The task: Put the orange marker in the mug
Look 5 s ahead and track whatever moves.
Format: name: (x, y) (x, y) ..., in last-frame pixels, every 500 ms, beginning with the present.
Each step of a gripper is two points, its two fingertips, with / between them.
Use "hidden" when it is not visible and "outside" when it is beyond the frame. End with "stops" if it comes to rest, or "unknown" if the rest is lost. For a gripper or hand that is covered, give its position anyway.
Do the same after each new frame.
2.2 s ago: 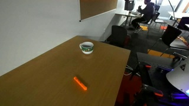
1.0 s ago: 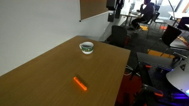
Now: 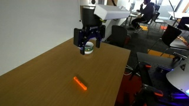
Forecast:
orange marker: (80, 83) (80, 83) (80, 83) (80, 83) (80, 83) (80, 83) (80, 83) (80, 84) (80, 84) (80, 77) (81, 69)
gripper: (97, 47)/(83, 53) (89, 59)/(76, 66) (86, 65)/(74, 73) (86, 65)/(74, 74) (86, 71)/(75, 79) (86, 74)/(76, 83) (83, 76)/(73, 84) (81, 79)/(73, 84) (79, 82)/(76, 83) (80, 82)/(78, 84) (86, 68)/(84, 70)

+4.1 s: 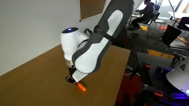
orange marker: (80, 85) (80, 76) (81, 68) (81, 59) (76, 51) (79, 41) (80, 38) (82, 37) (83, 37) (85, 40) (86, 42)
gripper: (79, 82)/(76, 83) (81, 81)/(79, 83) (86, 66)/(84, 68) (81, 58)/(79, 60) (77, 49)/(74, 50) (79, 38)/(77, 38) (83, 33)/(81, 32) (84, 33)/(82, 33) (87, 33)/(85, 32) (90, 34)/(88, 33) (90, 37)/(88, 36)

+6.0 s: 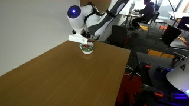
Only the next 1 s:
gripper: (87, 38)/(78, 36) (82, 35)/(71, 33) (81, 40)/(69, 38)

